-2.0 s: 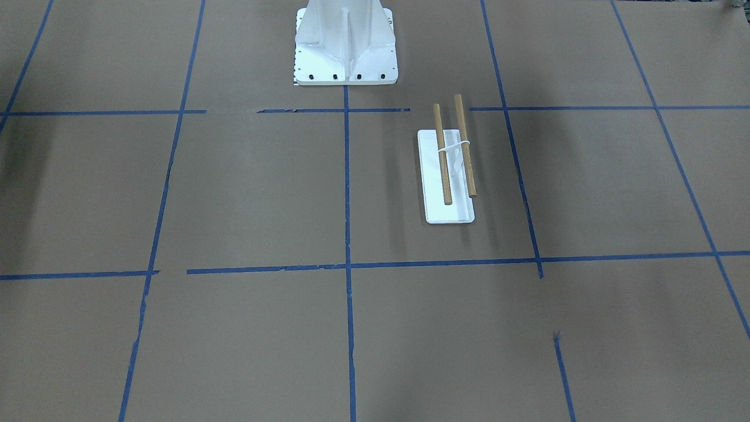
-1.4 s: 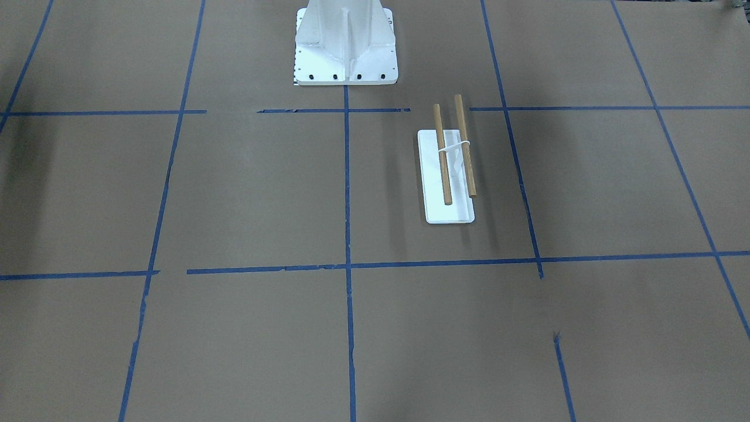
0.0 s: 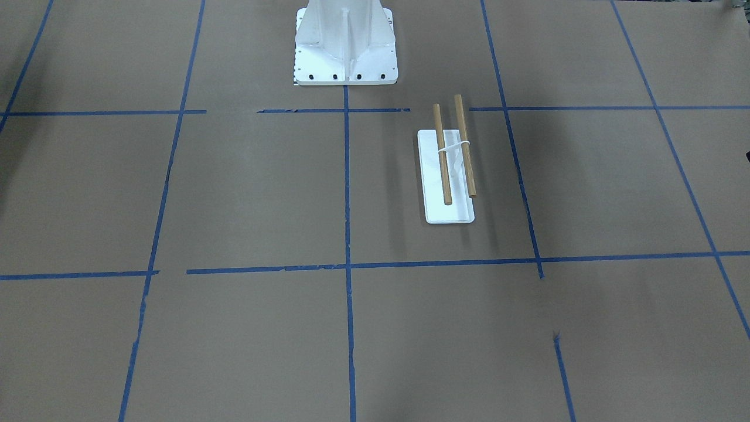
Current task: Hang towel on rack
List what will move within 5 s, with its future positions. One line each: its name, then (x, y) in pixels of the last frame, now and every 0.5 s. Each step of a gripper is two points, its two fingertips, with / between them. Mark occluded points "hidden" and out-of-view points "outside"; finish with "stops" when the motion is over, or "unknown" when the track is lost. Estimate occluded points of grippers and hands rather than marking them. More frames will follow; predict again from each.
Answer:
purple towel: hidden hidden hidden hidden hidden (74, 190) (147, 179) (276, 160) (342, 150) (349, 153) (354, 154)
robot's left gripper: outside outside outside outside outside/(744, 160) outside/(735, 157) (661, 181)/(628, 168) (495, 173)/(466, 169) (429, 159)/(400, 164) (401, 142)/(372, 152) (383, 130)/(358, 138)
robot's right gripper: outside outside outside outside outside outside (147, 116)/(146, 116) (285, 88)/(284, 88) (340, 85)/(339, 85) (353, 87)/(353, 87) (363, 88)/(362, 88)

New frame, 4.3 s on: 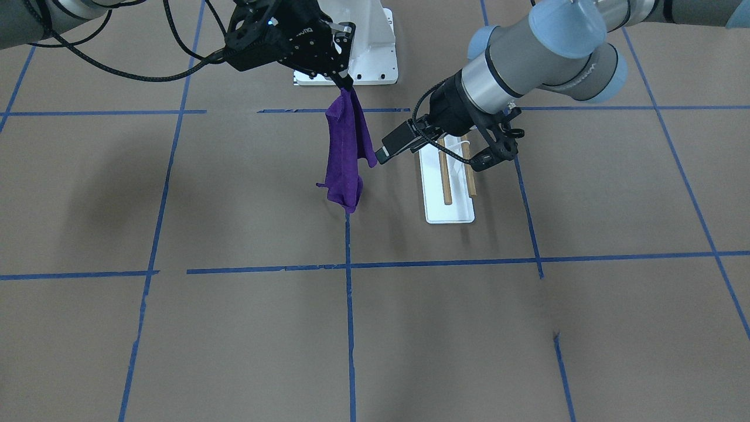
purple towel: (347, 152) (352, 153) (357, 154) (361, 154) (363, 149) (402, 147) (434, 148) (453, 156) (459, 160) (456, 162) (453, 164)
robot's left gripper: (410, 148)/(380, 157) (389, 135)/(363, 144) (374, 124)/(356, 130) (364, 121)/(362, 121) (367, 121)/(366, 121) (403, 119)/(402, 119) (466, 124)/(465, 124) (510, 148)/(510, 148) (515, 163)/(514, 163) (534, 170)/(508, 167) (571, 171)/(537, 166)
robot's right gripper: (349, 86)/(349, 86) (360, 87)/(359, 87) (364, 89)/(363, 90) (363, 92)/(362, 93) (359, 83)/(331, 96) (317, 69)/(272, 90) (299, 77)/(255, 95) (292, 81)/(249, 98) (283, 87)/(239, 102) (268, 91)/(225, 104) (190, 119)/(148, 123)

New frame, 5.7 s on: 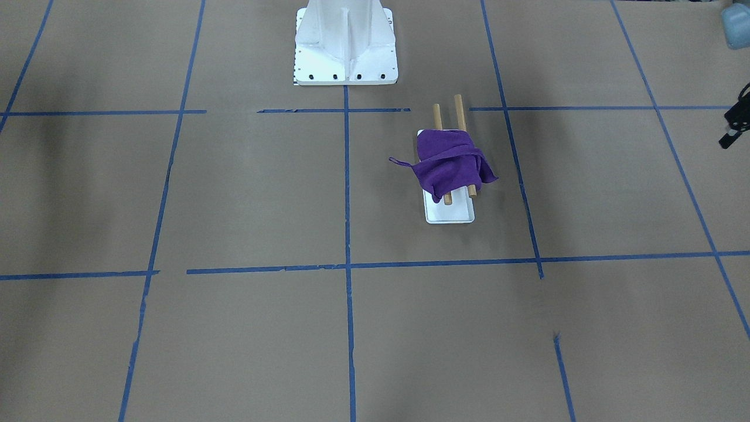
robot's left gripper: outside/(721, 149) outside outside outside outside outside outside stops

